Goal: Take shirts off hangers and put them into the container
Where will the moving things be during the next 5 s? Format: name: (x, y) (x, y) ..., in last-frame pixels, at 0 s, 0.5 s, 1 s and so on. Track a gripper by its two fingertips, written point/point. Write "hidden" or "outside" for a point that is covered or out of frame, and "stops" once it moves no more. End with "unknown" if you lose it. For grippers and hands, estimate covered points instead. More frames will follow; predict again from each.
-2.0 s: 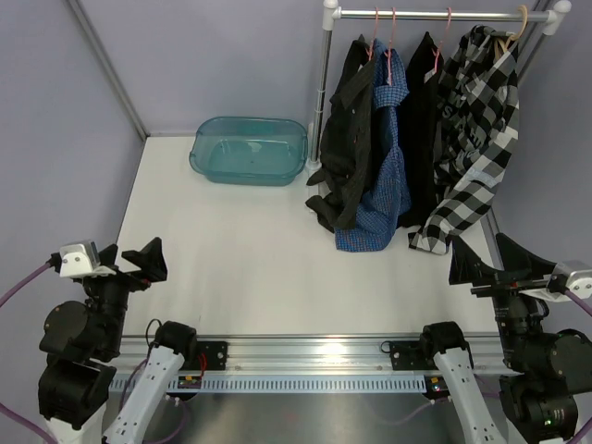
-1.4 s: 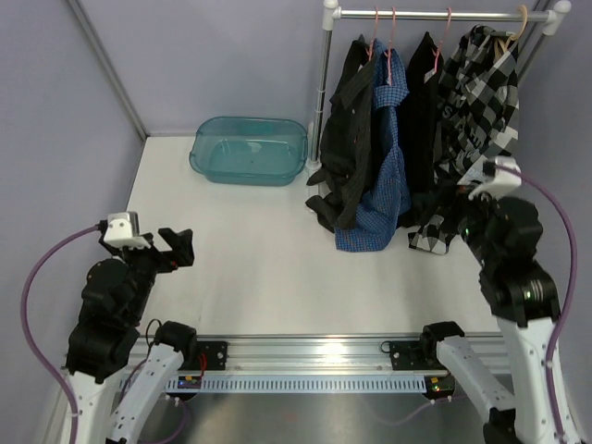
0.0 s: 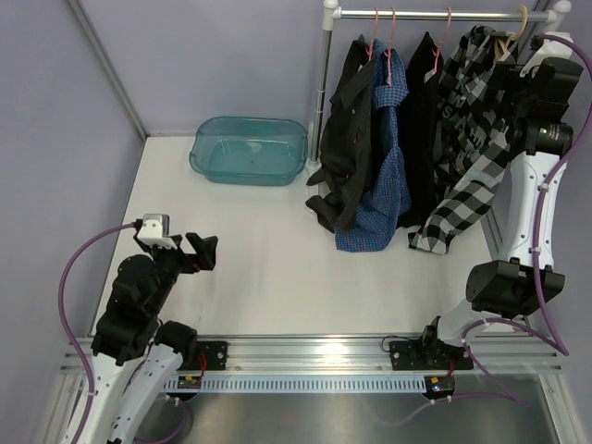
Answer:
black and white checkered shirt: (474, 134) (472, 134) (470, 134) (471, 135) (472, 136) (474, 140) (475, 157) (457, 166) (427, 162) (384, 173) (324, 193)
wooden hanger: (495, 69) (493, 69) (493, 68) (495, 66) (498, 64) (502, 67) (509, 93) (482, 105) (429, 93) (381, 96) (301, 127)
robot's left gripper: (182, 236)/(215, 236) (182, 236)/(215, 236) (182, 236)/(215, 236) (181, 236)/(215, 236) (181, 236)/(214, 236) (180, 236)/(214, 236) (179, 236)/(213, 235) (178, 236)/(212, 235) (174, 235)/(209, 233) (145, 214)/(184, 211) (149, 202)/(188, 200)
robot's right gripper: (491, 93)/(530, 98) (485, 100)/(507, 101) (487, 100)/(500, 100) (491, 97)/(499, 97) (500, 88)/(508, 89) (504, 95)/(513, 96) (500, 121)/(508, 123) (521, 144)/(530, 146) (462, 146)/(469, 141) (445, 114)/(448, 109) (332, 135)/(333, 133)

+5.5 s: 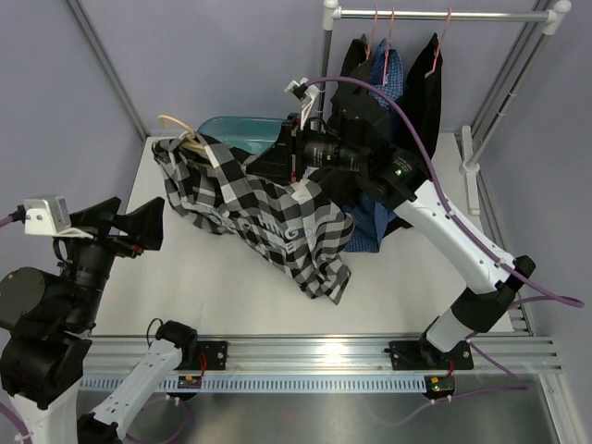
black and white checkered shirt: (259, 215) (264, 242) (261, 244) (261, 244) (260, 245) (259, 245) (258, 246) (256, 245) (254, 245) stops
wooden hanger: (215, 161) (237, 194) (237, 196) (235, 196) (233, 196) (230, 195) (222, 199) (215, 202) (209, 203) stops
robot's left gripper: (120, 197)/(161, 196) (147, 190)/(184, 194) (204, 185)/(229, 185) (212, 172)/(232, 173) (214, 164)/(227, 165) (221, 158)/(225, 158) (206, 168)/(210, 167) (192, 173)/(196, 171) (185, 175)/(189, 174) (181, 177)/(185, 175) (181, 178)/(185, 176)
robot's right gripper: (248, 168)/(250, 165) (266, 203)/(268, 200) (264, 207)/(266, 205) (262, 207)/(263, 205) (260, 210)/(262, 208) (261, 213)/(268, 207) (279, 204)/(301, 191) (242, 244)/(262, 232) (226, 236)/(246, 229) (222, 232)/(240, 227) (223, 226)/(233, 225)

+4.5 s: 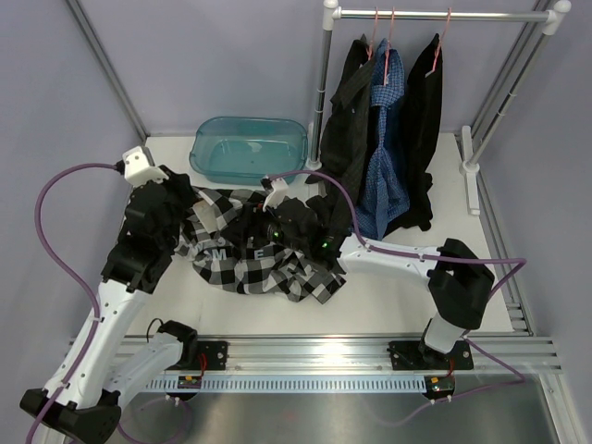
black and white checkered shirt: (252, 243) (252, 243) (252, 243) (253, 241) (259, 234) (259, 241) (257, 242) (257, 242) (257, 242) (255, 246) (252, 251)
wooden hanger: (205, 203) (205, 204) (205, 204) (207, 203) (213, 200) (211, 204) (208, 205) (208, 205) (208, 205) (216, 207) (225, 209)
robot's left gripper: (181, 177)/(185, 175) (181, 178)/(185, 176) (180, 178)/(184, 176) (180, 178)/(184, 176) (194, 174)/(198, 172) (192, 174)/(197, 173) (188, 176)/(192, 175) (189, 177)/(193, 175) (187, 177)/(191, 175) (185, 177)/(189, 175) (199, 172)/(203, 172)
robot's right gripper: (223, 233)/(241, 228) (223, 227)/(234, 225) (236, 225)/(236, 225) (269, 211)/(269, 211) (316, 166)/(316, 166) (327, 203)/(327, 203) (309, 215)/(328, 208) (282, 227)/(301, 217) (288, 224)/(290, 223) (307, 226)/(307, 226) (304, 247)/(323, 238)

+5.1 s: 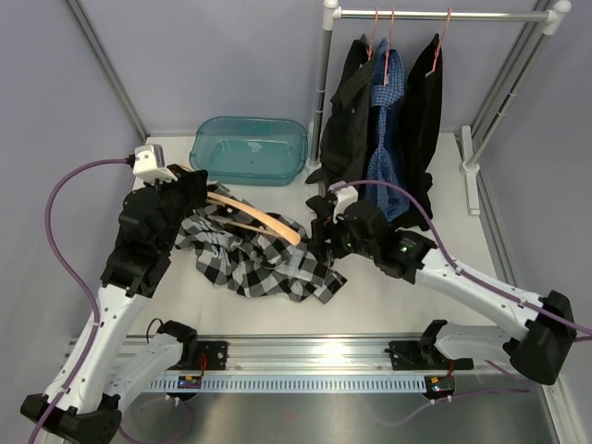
wooden hanger: (227, 209) (229, 210) (232, 211) (233, 210) (242, 212) (284, 203) (369, 161) (462, 126) (493, 125) (475, 122) (485, 88)
robot's left gripper: (201, 171)/(204, 170) (212, 172)/(216, 172) (214, 173)/(217, 172) (213, 173)/(216, 172) (202, 174)/(225, 170) (179, 172)/(214, 167) (152, 185)/(189, 175) (155, 188)/(192, 178) stops
robot's right gripper: (309, 246)/(332, 235) (303, 210)/(329, 190) (255, 238)/(275, 215) (251, 231)/(259, 222) (260, 230)/(265, 225) (297, 238)/(302, 233) (383, 184)/(391, 181) (478, 175)/(487, 175) (466, 166)/(476, 166) (459, 156)/(467, 157) (476, 108)/(484, 109)

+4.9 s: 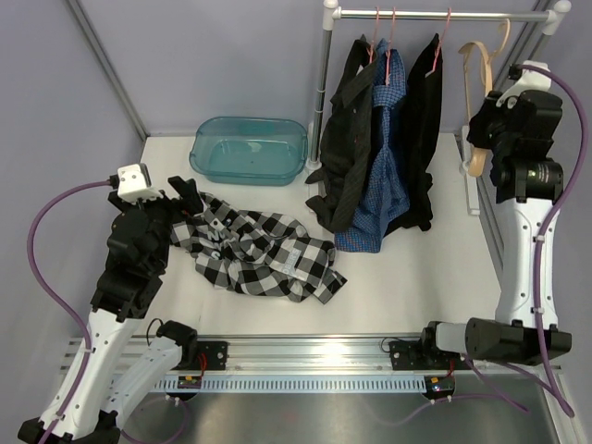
black and white checkered shirt: (250, 251) (250, 251) (250, 251) (250, 251) (249, 251) (246, 249) (243, 237) (216, 151) (228, 106) (245, 146) (251, 155)
wooden hanger: (481, 95) (492, 73) (489, 75) (486, 77) stops
robot's left gripper: (155, 189)/(192, 179) (154, 189)/(192, 180) (155, 189)/(193, 180) (167, 191)/(204, 184) (211, 232)/(242, 226) (228, 256)/(257, 249) (242, 246)/(242, 245) (201, 83)/(202, 83) (211, 45)/(212, 45) (230, 117)/(230, 117) (244, 147)/(246, 147)
robot's right gripper: (472, 120)/(480, 121) (484, 92)/(492, 93) (480, 97)/(488, 98) (475, 107)/(515, 118) (441, 172)/(473, 179) (407, 208)/(436, 205) (401, 224)/(430, 217) (399, 224)/(429, 216) (393, 225)/(423, 217) (391, 226)/(420, 219) (390, 228)/(419, 220)

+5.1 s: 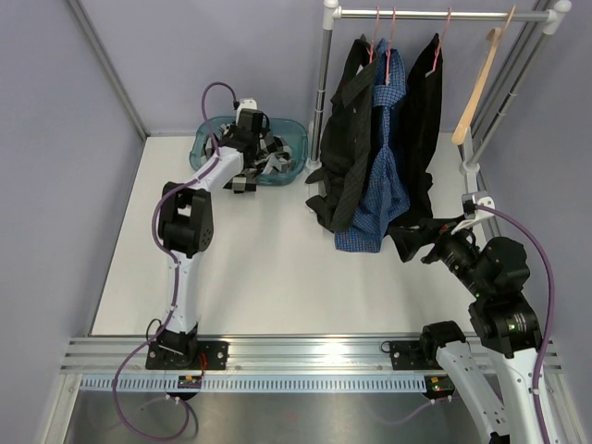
robot's left gripper: (242, 147)/(248, 147) (216, 129)/(246, 122) (213, 203)/(239, 191) (219, 194)/(235, 183) (222, 185)/(232, 178) (227, 181)/(227, 181) (222, 150)/(222, 150) (232, 131)/(232, 131) (228, 149)/(230, 148) (208, 139)/(231, 132) (170, 120)/(203, 109)
robot's right gripper: (390, 227)/(418, 220) (389, 228)/(418, 220) (391, 232)/(419, 224) (390, 237)/(418, 228) (388, 239)/(415, 230) (387, 239)/(415, 230) (387, 239)/(415, 230) (386, 238)/(414, 230) (385, 237)/(412, 229) (388, 238)/(416, 230) (400, 237)/(431, 228)

